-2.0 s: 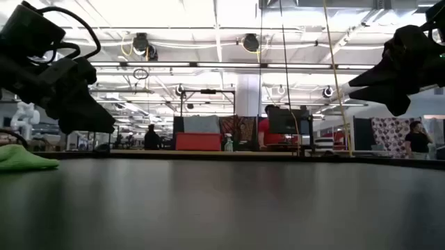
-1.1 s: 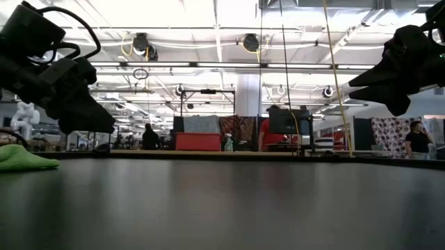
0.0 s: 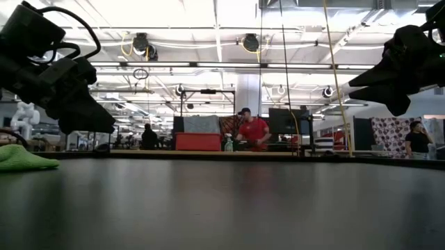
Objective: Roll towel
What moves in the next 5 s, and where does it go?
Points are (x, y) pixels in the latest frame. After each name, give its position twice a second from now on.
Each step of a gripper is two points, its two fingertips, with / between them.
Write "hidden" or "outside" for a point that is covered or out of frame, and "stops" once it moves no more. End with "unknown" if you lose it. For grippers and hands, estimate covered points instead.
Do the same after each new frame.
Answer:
left gripper: (113, 131)/(115, 121) (113, 131)/(115, 121) (113, 131)/(115, 121) (113, 131)/(115, 121) (113, 131)/(115, 121) (113, 131)/(115, 121) (114, 130)/(116, 121) (121, 115)/(122, 103) (132, 81)/(131, 62) (137, 39)/(132, 24) (136, 10)/(130, 2)
right gripper: (349, 96)/(348, 83) (349, 96)/(348, 83) (349, 96)/(348, 83) (348, 95)/(347, 83) (347, 94)/(347, 82) (347, 93)/(346, 82) (348, 94)/(346, 81) (348, 95)/(345, 79) (348, 96)/(345, 79) (348, 84)/(345, 65) (344, 48)/(342, 33)

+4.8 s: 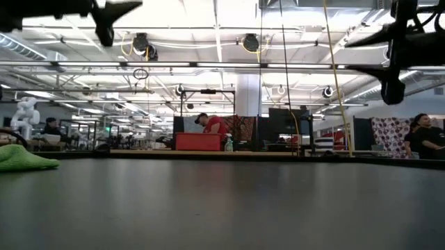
green towel: (17, 159) (17, 159) (17, 159) (17, 159) (17, 159) (109, 117) (185, 84) (195, 79) (194, 67) (193, 56) (212, 54)
left gripper: (142, 3)/(136, 0) (128, 20)/(122, 5) (88, 75)/(84, 69) (33, 140)/(48, 143) (33, 165)/(41, 164) outside outside outside outside outside outside
right gripper: (346, 67)/(344, 47) (340, 21)/(338, 13) (313, 10)/(313, 0) (295, 30)/(296, 13) (292, 35)/(294, 17) (292, 33)/(296, 14) (287, 46)/(290, 28) (277, 65)/(274, 51) (270, 58)/(267, 47) (263, 52)/(259, 43) (259, 68)/(253, 62)

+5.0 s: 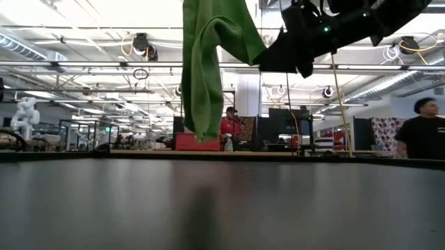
green towel: (212, 54) (201, 64) (195, 65) (202, 56) (209, 57) (209, 64) (270, 69) (279, 82) (240, 119) (238, 162) (238, 162)
left gripper: outside outside outside outside outside outside outside outside outside (212, 94)/(218, 90) (198, 122)/(202, 120)
right gripper: (259, 68)/(253, 62) (261, 26)/(258, 23) (260, 11)/(259, 7) (251, 35)/(252, 24) (246, 38)/(245, 33) outside outside outside outside (337, 116)/(334, 115) (311, 139)/(307, 137)

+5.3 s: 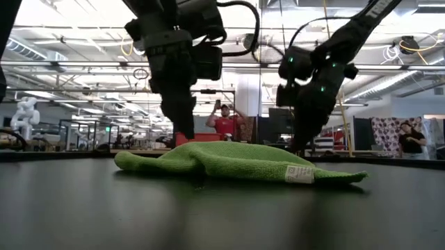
green towel: (238, 162) (229, 165) (222, 167) (216, 166) (216, 166) (217, 167) (219, 167) (218, 167) (218, 167) (219, 167) (224, 164)
left gripper: (189, 140)/(193, 138) (167, 152)/(172, 150) (144, 157)/(153, 156) (141, 150)/(150, 151) (147, 146)/(161, 151) (124, 155)/(143, 158) (102, 165)/(126, 166) (72, 154)/(103, 159) (99, 141)/(129, 142) (86, 171)/(114, 165) (91, 171)/(104, 167)
right gripper: (295, 153)/(291, 151) (316, 160)/(311, 158) (326, 157)/(320, 156) (309, 131)/(305, 128) (298, 145)/(294, 143) (316, 157)/(312, 155) (334, 169)/(330, 167) (351, 149)/(343, 148) (383, 135)/(365, 136) (388, 172)/(370, 170) (377, 167)/(372, 164)

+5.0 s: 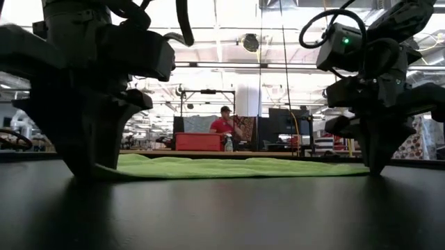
green towel: (222, 167) (247, 114) (238, 90) (234, 82) (249, 89) (262, 119) (267, 140) (260, 149) (259, 155) (259, 164) (260, 165)
left gripper: (89, 178)/(103, 174) (118, 69)/(125, 65) (153, 32)/(157, 29) (163, 22)/(167, 19) (138, 34)/(143, 30) (114, 63)/(120, 58) (133, 102)/(138, 97) (154, 118)/(157, 114) (155, 134)/(159, 131) (159, 137)/(163, 136) (162, 138)/(166, 139)
right gripper: (376, 175)/(371, 172) (388, 56)/(382, 53) (338, 28)/(334, 25) (323, 23)/(320, 20) (372, 27)/(367, 24) (420, 60)/(414, 57) (410, 105)/(404, 102) (370, 121)/(366, 118) (362, 133)/(359, 132) (356, 141)/(352, 139) (344, 136)/(340, 135)

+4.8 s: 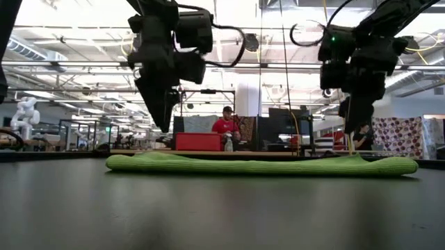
green towel: (260, 165) (260, 165) (262, 166) (264, 166) (264, 166) (263, 165) (234, 167) (206, 168) (197, 168) stops
left gripper: (164, 133)/(167, 131) (158, 150)/(165, 153) (164, 155)/(171, 156) (170, 159)/(177, 158) (183, 154)/(187, 153) (195, 149)/(198, 148) (193, 154)/(199, 153) (191, 159)/(200, 159) (167, 158)/(177, 157) (147, 158)/(165, 159) (137, 154)/(162, 152)
right gripper: (348, 134)/(345, 133) (334, 140)/(330, 140) (334, 151)/(329, 150) (334, 162)/(327, 159) (328, 162)/(320, 159) (322, 162)/(314, 159) (285, 159)/(278, 154) (248, 156)/(242, 148) (265, 140)/(260, 135) (276, 128)/(271, 123) (283, 124)/(266, 121)

